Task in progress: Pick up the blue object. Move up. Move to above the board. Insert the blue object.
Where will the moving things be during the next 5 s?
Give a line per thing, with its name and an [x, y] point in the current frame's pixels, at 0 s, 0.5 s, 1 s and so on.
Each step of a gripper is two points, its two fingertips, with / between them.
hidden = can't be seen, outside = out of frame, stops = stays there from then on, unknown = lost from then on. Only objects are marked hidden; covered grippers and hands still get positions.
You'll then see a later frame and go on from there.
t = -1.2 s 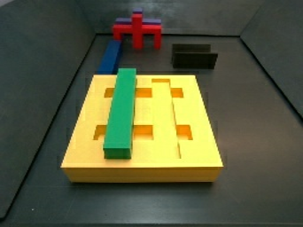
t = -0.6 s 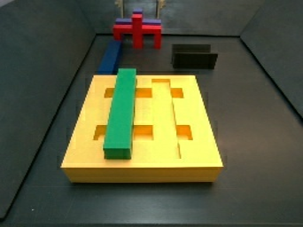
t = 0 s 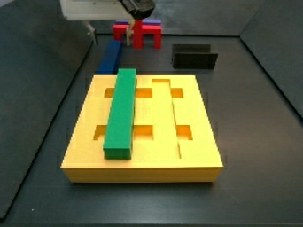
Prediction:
blue rectangular bar: [110, 61] [110, 61] [110, 61] [110, 61] [106, 61] [102, 60] [100, 60] [100, 58] [97, 50] hidden hidden
robot gripper: [97, 45]/[128, 45] [92, 51]/[123, 51] [90, 55]/[121, 56] [90, 59]/[120, 60] [94, 61]/[116, 63] [96, 61]/[112, 62] [95, 60]/[111, 62] [95, 58]/[111, 59] [92, 47]/[108, 49] outside outside

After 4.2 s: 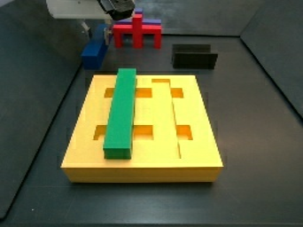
blue rectangular bar: [96, 46] hidden hidden hidden hidden hidden [171, 53] [167, 90] [164, 104] [169, 109] [167, 115]
robot gripper: [90, 43]/[107, 45] outside outside outside outside outside [151, 45]/[185, 45] [151, 82]/[179, 82] [150, 96]/[176, 96] [155, 100]/[181, 100] [152, 105]/[179, 105]

